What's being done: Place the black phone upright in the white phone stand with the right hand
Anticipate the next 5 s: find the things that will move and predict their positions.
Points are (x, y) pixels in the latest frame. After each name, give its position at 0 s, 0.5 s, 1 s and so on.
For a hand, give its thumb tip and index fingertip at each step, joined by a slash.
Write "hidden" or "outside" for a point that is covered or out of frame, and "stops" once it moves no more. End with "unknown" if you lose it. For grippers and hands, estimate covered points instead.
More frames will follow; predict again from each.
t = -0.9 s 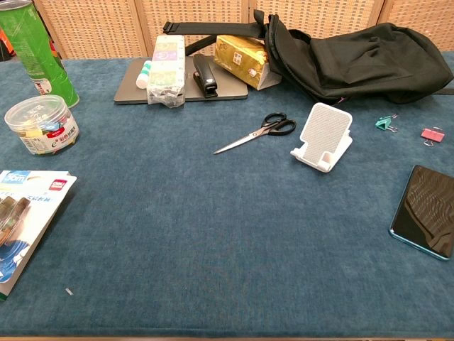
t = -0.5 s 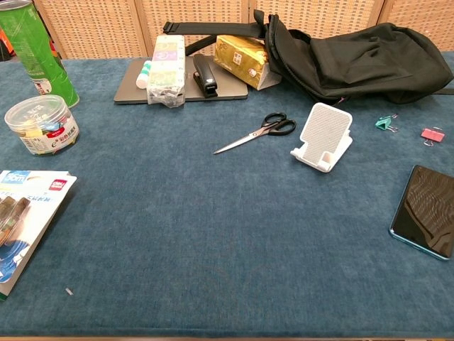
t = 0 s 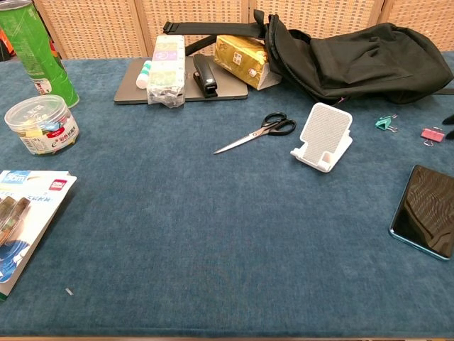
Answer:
black phone: (432, 210) (432, 210) (432, 210) (432, 210) (432, 208) (437, 194) (441, 129) (411, 70) (362, 63) (321, 82) (319, 79)
silver and black robot hand: (453, 124)/(453, 105) (453, 162)/(426, 144) (453, 179)/(402, 162) (452, 190)/(389, 175) (451, 194)/(391, 181) (453, 189)/(407, 174) (453, 128)/(411, 111) (438, 70)/(383, 47) (392, 59)/(335, 42) (351, 77)/(291, 61) (350, 75)/(288, 61)

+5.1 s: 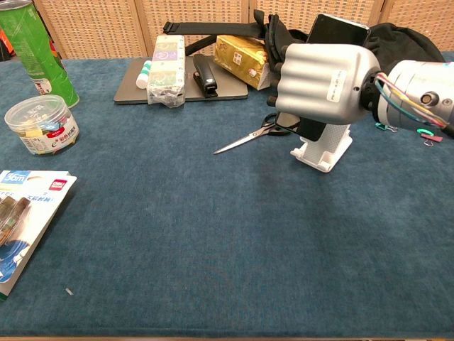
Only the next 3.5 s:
black phone: (320, 77) (324, 85) (328, 98) (327, 102) (329, 107) (331, 111) stops
silver and black robot hand: (351, 74)/(289, 60) (353, 85)/(292, 72) (357, 99)/(295, 86) (356, 103)/(292, 90) (358, 108)/(290, 94) (361, 107)/(287, 89) (360, 84)/(284, 54) (358, 53)/(286, 12)

